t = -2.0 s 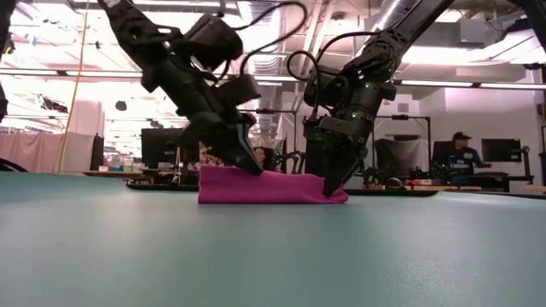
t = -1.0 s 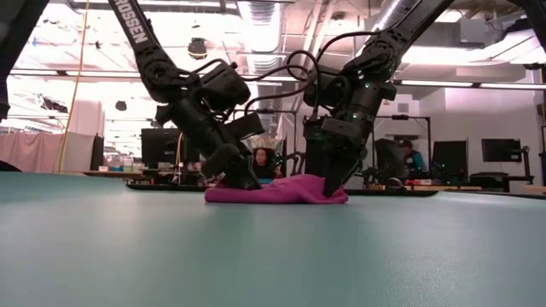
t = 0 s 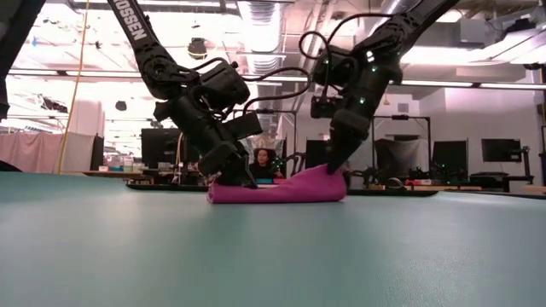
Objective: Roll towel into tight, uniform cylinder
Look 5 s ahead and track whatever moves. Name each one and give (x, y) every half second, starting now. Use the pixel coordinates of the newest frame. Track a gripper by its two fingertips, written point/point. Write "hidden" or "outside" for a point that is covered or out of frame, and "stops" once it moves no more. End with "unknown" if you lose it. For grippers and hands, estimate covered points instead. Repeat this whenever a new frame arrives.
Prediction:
magenta towel: (280, 189) (281, 189) (276, 194) (274, 194) (259, 192) (256, 191) (257, 190) (261, 190) (266, 191) (266, 191) (272, 193)
robot's left gripper: (239, 218)/(239, 218) (239, 218)/(239, 218) (235, 220)/(235, 220) (225, 227)/(225, 227) (219, 220)/(219, 220) (218, 211)/(218, 211) (230, 201)/(230, 201) (239, 197)/(238, 197) (262, 169)/(262, 169) (244, 141)/(244, 141) (214, 138)/(214, 138)
robot's right gripper: (320, 177)/(321, 177) (313, 135)/(306, 141) (318, 198)/(314, 199) (312, 192)/(306, 195) (326, 104)/(317, 111) (324, 135)/(315, 136) (302, 181)/(301, 180) (292, 186)/(292, 186) (305, 203)/(305, 202) (316, 219)/(316, 218) (323, 223)/(324, 222)

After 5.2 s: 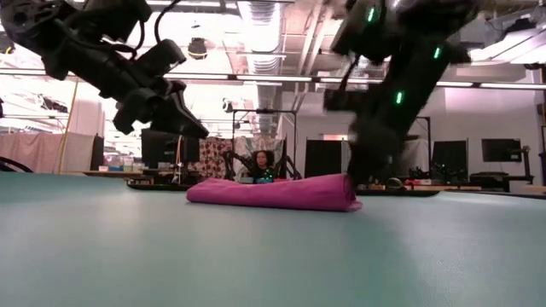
magenta towel: (275, 194) (275, 194) (274, 195) (290, 195) (291, 195) (294, 198) (303, 195) (300, 192) (295, 191) (289, 190) (283, 188)
robot's left gripper: (208, 132)/(208, 132) (209, 130)/(207, 132) (210, 130)/(205, 134) (213, 129)/(206, 133) (254, 142)/(248, 149) (255, 184)/(250, 188) (233, 200)/(226, 202) (218, 205)/(210, 206) (202, 209)/(193, 208) (196, 210)/(187, 209) (190, 209)/(181, 206)
robot's right gripper: (332, 200)/(333, 199) (328, 126)/(325, 124) (320, 220)/(314, 201) (330, 238)/(332, 226) (338, 237)/(337, 233) (351, 243)/(349, 237) (362, 197)/(360, 194) (358, 199)/(358, 200) (352, 183)/(352, 187) (345, 183)/(346, 187) (334, 185)/(335, 188)

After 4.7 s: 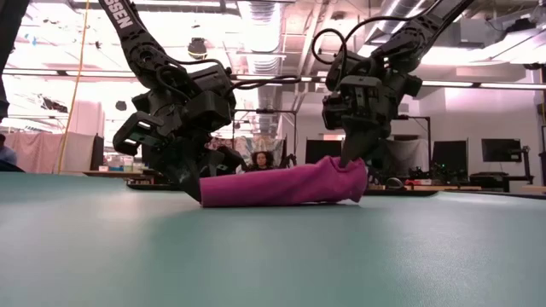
robot's left gripper: (191, 209)/(182, 207) (188, 208)/(179, 206) (182, 209)/(173, 206) (213, 162)/(213, 162) (244, 178)/(244, 178) (249, 173)/(249, 173) (241, 206)/(241, 206) (232, 215)/(232, 215) stops
robot's right gripper: (338, 175)/(339, 179) (329, 192)/(330, 196) (323, 193)/(325, 196) (325, 194)/(328, 197) (326, 195)/(328, 198) (325, 195)/(327, 198) (325, 195)/(328, 198) (328, 193)/(331, 195) (333, 174)/(340, 181) (305, 143)/(308, 148) (325, 195)/(326, 196)

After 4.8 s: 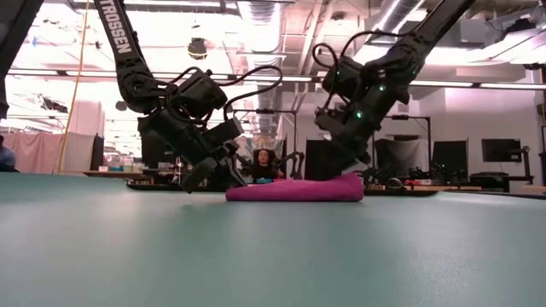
magenta towel: (296, 190) (297, 193) (300, 194) (306, 196) (308, 194) (307, 195) (305, 196) (303, 196) stops
robot's left gripper: (231, 215)/(231, 215) (233, 212)/(233, 212) (228, 222)/(228, 222) (222, 230)/(222, 230) (221, 231)/(221, 231) (222, 230)/(222, 230) (219, 199)/(219, 199) (262, 98)/(262, 98) (291, 175)/(291, 175) (271, 225)/(271, 225) (265, 228)/(265, 228)
robot's right gripper: (311, 182)/(314, 184) (335, 211)/(337, 212) (342, 221)/(344, 222) (358, 227)/(359, 226) (347, 160)/(349, 161) (325, 163)/(326, 163) (325, 213)/(325, 213) (325, 216)/(326, 216) (323, 216)/(323, 216) (326, 224)/(326, 225) (321, 207)/(321, 207)

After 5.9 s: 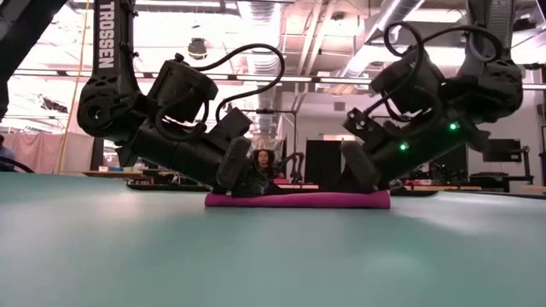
robot's left gripper: (265, 229)/(265, 229) (272, 203)/(272, 203) (268, 150)/(268, 150) (266, 138)/(266, 138) (275, 130)/(275, 130) (270, 198)/(270, 198) (242, 227)/(242, 227) (242, 227)/(242, 227) (248, 217)/(248, 217) stops
robot's right gripper: (321, 211)/(321, 211) (328, 216)/(328, 216) (321, 205)/(321, 205) (318, 163)/(318, 163) (314, 128)/(314, 129) (308, 205)/(309, 205) (316, 230)/(317, 231) stops

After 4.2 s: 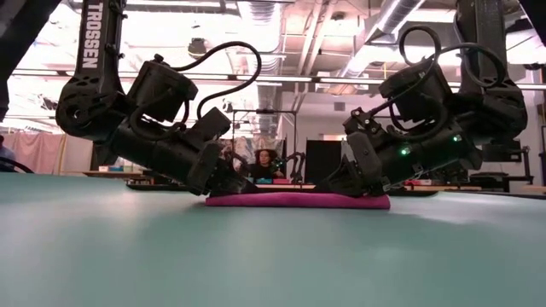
robot's left gripper: (248, 217)/(248, 217) (249, 216)/(249, 216) (249, 216)/(249, 216) (249, 216)/(249, 216) (259, 196)/(259, 196) (258, 162)/(258, 162) (260, 75)/(260, 75) (190, 55)/(190, 55) (170, 75)/(170, 75) (164, 79)/(164, 79) (161, 91)/(161, 91)
robot's right gripper: (313, 231)/(313, 231) (312, 230)/(313, 231) (312, 230)/(313, 230) (312, 230)/(313, 231) (304, 211)/(305, 212) (307, 167)/(308, 168) (319, 78)/(319, 79) (395, 40)/(394, 41) (413, 56)/(412, 57) (428, 59)/(427, 60) (424, 88)/(424, 89)

